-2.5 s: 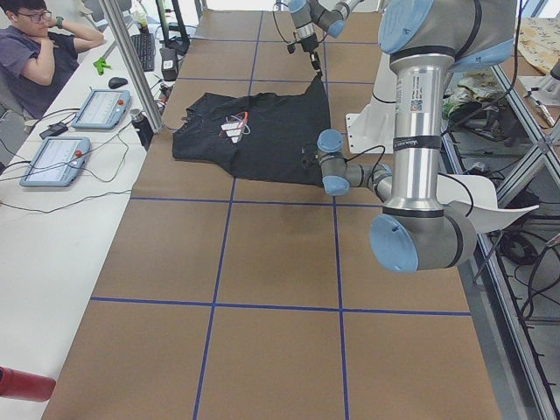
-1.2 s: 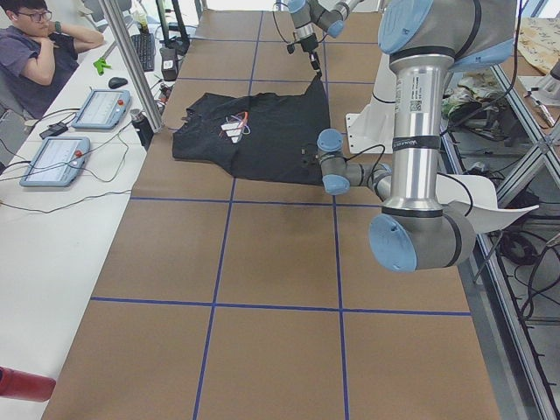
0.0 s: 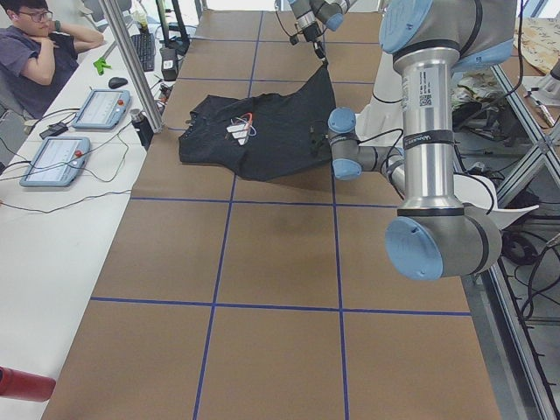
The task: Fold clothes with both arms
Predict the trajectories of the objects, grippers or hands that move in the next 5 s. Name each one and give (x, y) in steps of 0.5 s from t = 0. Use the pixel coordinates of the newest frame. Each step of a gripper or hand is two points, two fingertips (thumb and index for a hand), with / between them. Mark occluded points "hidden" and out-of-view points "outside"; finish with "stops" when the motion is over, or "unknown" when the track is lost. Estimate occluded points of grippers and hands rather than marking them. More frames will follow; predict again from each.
black t-shirt: (265, 133) (276, 134) (285, 135) (275, 134) (266, 133) (260, 134) (258, 133) (256, 133) stops
robot's left gripper: (336, 158)/(336, 158) (356, 149)/(356, 148) (369, 144)/(369, 143) (346, 139)/(346, 138) (308, 126)/(308, 125) (280, 137)/(280, 136) (266, 141)/(266, 140) (252, 143)/(252, 142) (242, 151)/(241, 150) (234, 163)/(234, 162) (228, 158)/(228, 157)
robot's right gripper: (327, 64)/(327, 64) (337, 58)/(337, 58) (341, 56)/(341, 56) (330, 53)/(330, 53) (309, 49)/(309, 49) (284, 48)/(284, 48) (262, 53)/(262, 53) (250, 58)/(250, 58) (242, 64)/(242, 64) (238, 67)/(238, 67) (233, 68)/(233, 68)

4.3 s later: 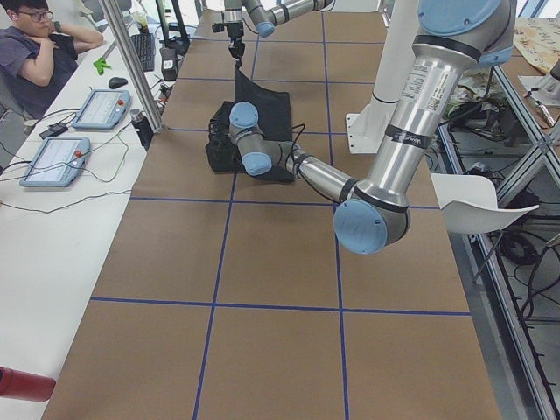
robot's left gripper: (238, 158)/(237, 157) (231, 160)/(230, 160) (227, 156)/(226, 155) (224, 156)/(224, 155) (222, 161)/(222, 160) (222, 161)/(221, 160) (221, 157)/(221, 156) (218, 157)/(216, 149) (217, 160)/(211, 139) (218, 154)/(211, 133) (219, 145)/(213, 123)
robot's right gripper: (240, 66)/(240, 66) (236, 68)/(236, 67) (230, 69)/(231, 69) (229, 69)/(229, 69) (229, 70)/(229, 70) (228, 71)/(228, 70) (225, 70)/(225, 70) (224, 71)/(226, 70) (221, 70)/(230, 66) (237, 77)/(245, 73) (266, 89)/(270, 84)

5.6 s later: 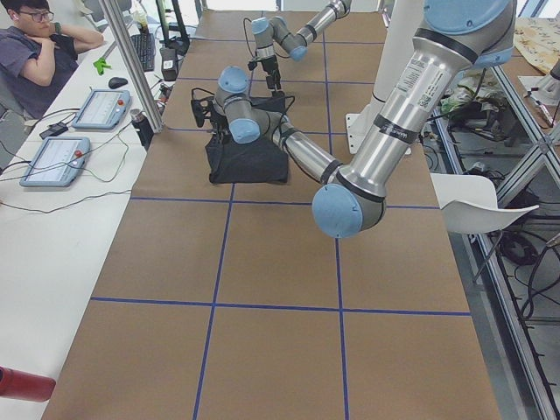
black t-shirt: (248, 139) (248, 139) (249, 139) (259, 135) (269, 131) (286, 128) (297, 127) stops
robot's left gripper: (219, 141)/(213, 120) (219, 141)/(213, 119) (219, 141)/(213, 119) (219, 142)/(213, 120) (219, 142)/(212, 120) (219, 141)/(213, 120) (223, 141)/(217, 120) (239, 144)/(233, 124) (261, 158)/(256, 139) (276, 173)/(270, 154) (288, 178)/(281, 160)
robot's right gripper: (276, 95)/(280, 89) (278, 99)/(282, 92) (279, 100)/(281, 95) (281, 96)/(281, 96) (308, 92)/(308, 92) (346, 94)/(346, 93) (347, 89)/(347, 88) (309, 77)/(313, 74) (291, 72)/(296, 70) stops

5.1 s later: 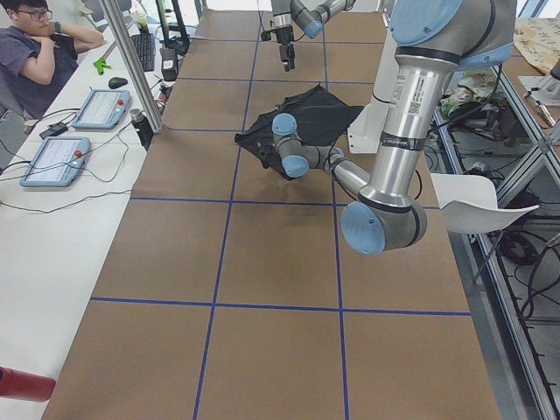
black t-shirt: (300, 129) (300, 129) (298, 128) (296, 128) (292, 128) (281, 130) (270, 132) (265, 133) stops
hand on the left: (39, 39)/(32, 37) (39, 39)/(32, 37) (39, 39)/(32, 37) (39, 39)/(32, 37) (39, 39)/(32, 37) (39, 39)/(32, 37) (39, 39)/(32, 37) (39, 39)/(32, 37) (41, 38)/(36, 36) (44, 37)/(41, 35) (65, 44)/(66, 45)
robot's left gripper: (289, 178)/(282, 160) (290, 179)/(285, 164) (289, 176)/(287, 169) (286, 171)/(286, 171) (269, 167)/(269, 167) (241, 156)/(241, 155) (215, 150)/(215, 150) (205, 147)/(205, 147) (197, 147)/(197, 133) (204, 145)/(205, 127) (210, 147)/(210, 128)
robot's right gripper: (288, 71)/(293, 69) (287, 70)/(292, 67) (287, 69)/(291, 67) (287, 69)/(291, 67) (286, 69)/(291, 67) (284, 67)/(289, 65) (284, 67)/(289, 65) (283, 68)/(288, 66) (282, 73)/(286, 71) (292, 89)/(293, 85) (308, 103)/(304, 94)

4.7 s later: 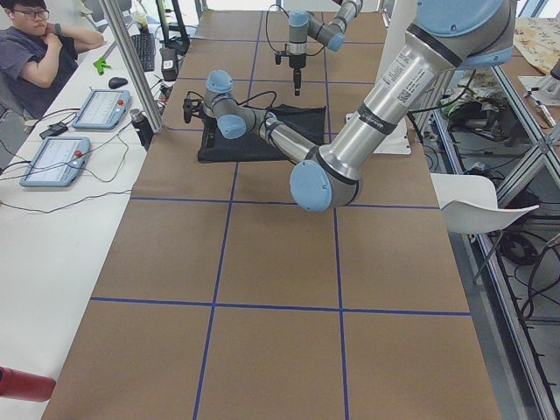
hand on the left: (46, 37)/(43, 35) (76, 49)/(78, 51) (104, 60)/(111, 66) (104, 60)/(111, 66) (104, 60)/(111, 66) (103, 59)/(110, 65) (77, 40)/(89, 46) (43, 32)/(50, 32) (9, 24)/(11, 19) stops
hand on the right: outside outside outside outside outside outside (38, 15)/(32, 7) (52, 40)/(50, 41) (67, 66)/(68, 75) stops
robot's right gripper: (297, 94)/(296, 88) (313, 106)/(308, 96) (318, 111)/(312, 100) (316, 111)/(311, 100) (314, 109)/(309, 98) (311, 104)/(305, 93) (306, 98)/(301, 87) (297, 103)/(293, 92) (297, 110)/(292, 99) (295, 109)/(290, 97) (294, 108)/(289, 96)

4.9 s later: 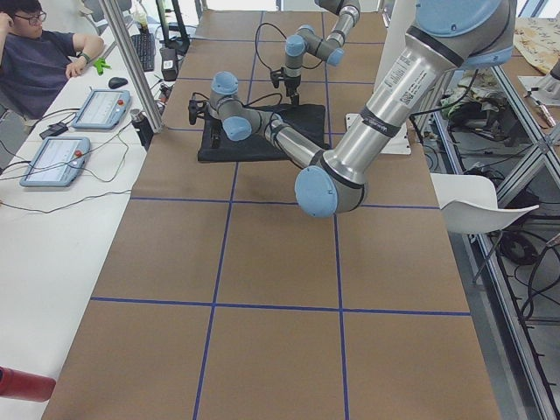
hand on the left: (10, 24)/(13, 19) (30, 34)/(34, 33) (51, 44)/(55, 46) (72, 53)/(76, 59) stops
robot's left gripper: (213, 147)/(213, 128) (213, 146)/(213, 127) (213, 146)/(213, 127) (213, 148)/(213, 129) (213, 148)/(213, 129) (213, 148)/(213, 128) (213, 146)/(214, 126) (214, 145)/(214, 126) (214, 145)/(214, 126) (214, 142)/(214, 123) (214, 135)/(214, 115)
robot's right gripper: (294, 108)/(289, 96) (292, 105)/(287, 93) (288, 99)/(283, 87) (282, 99)/(278, 88) (280, 108)/(275, 96) (280, 110)/(275, 98) (279, 110)/(274, 98) (277, 104)/(272, 92) (273, 92)/(269, 81) (269, 92)/(264, 81) (256, 105)/(252, 94)

